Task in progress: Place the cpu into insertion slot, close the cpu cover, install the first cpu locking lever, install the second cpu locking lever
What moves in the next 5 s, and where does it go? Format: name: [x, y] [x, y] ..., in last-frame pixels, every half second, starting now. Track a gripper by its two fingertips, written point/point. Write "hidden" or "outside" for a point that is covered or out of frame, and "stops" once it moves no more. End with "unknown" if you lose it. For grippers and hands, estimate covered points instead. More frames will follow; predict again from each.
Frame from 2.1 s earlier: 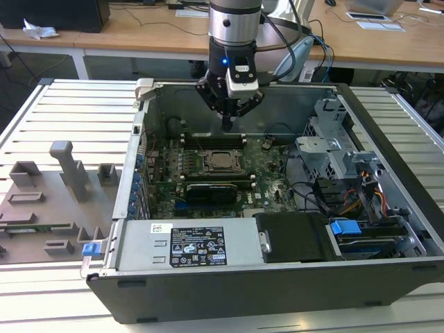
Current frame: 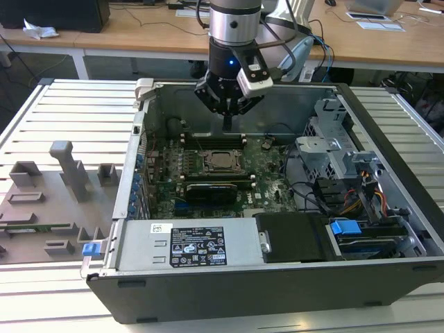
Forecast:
gripper: [227, 130]/[227, 130] [227, 130]/[227, 130] [227, 130]/[227, 130] [227, 130]/[227, 130] [227, 129]/[227, 129] [227, 129]/[227, 129] [222, 129]/[222, 129] [218, 129]/[218, 129] [213, 129]/[213, 129] [210, 129]/[209, 129] [207, 129]/[207, 129]

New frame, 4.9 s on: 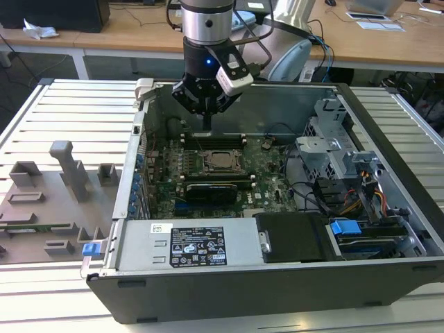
gripper: [208, 129]/[207, 129] [205, 129]/[204, 129] [201, 129]/[201, 129] [198, 129]/[198, 129] [196, 129]/[196, 129] [194, 129]/[194, 129] [192, 129]/[192, 129] [191, 129]/[190, 129] stops

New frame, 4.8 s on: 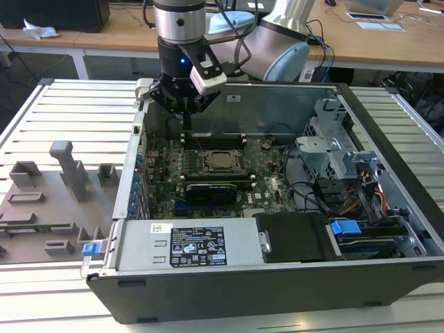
gripper: [188, 129]/[188, 129] [188, 129]/[188, 129] [187, 130]/[187, 130] [187, 131]/[187, 131] [187, 129]/[187, 129] [187, 128]/[186, 128] [186, 129]/[186, 129] [186, 131]/[186, 131] [189, 132]/[189, 132] [193, 132]/[193, 132] [197, 132]/[197, 132]

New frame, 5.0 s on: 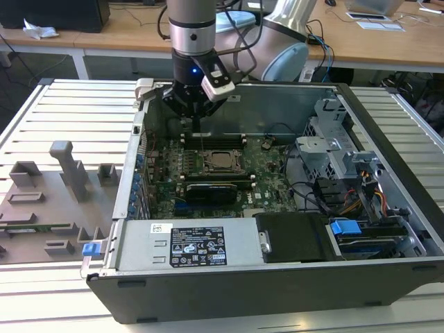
metal cpu locking lever: [201, 139] [203, 139] [217, 144] stops
gripper: [197, 132]/[197, 132] [200, 132]/[200, 132] [205, 132]/[205, 132] [207, 133]/[207, 133] [207, 137]/[206, 137] [207, 138]/[207, 138] [207, 141]/[207, 141] [207, 142]/[207, 142] [207, 144]/[207, 144] [207, 147]/[207, 147] [210, 148]/[210, 148]

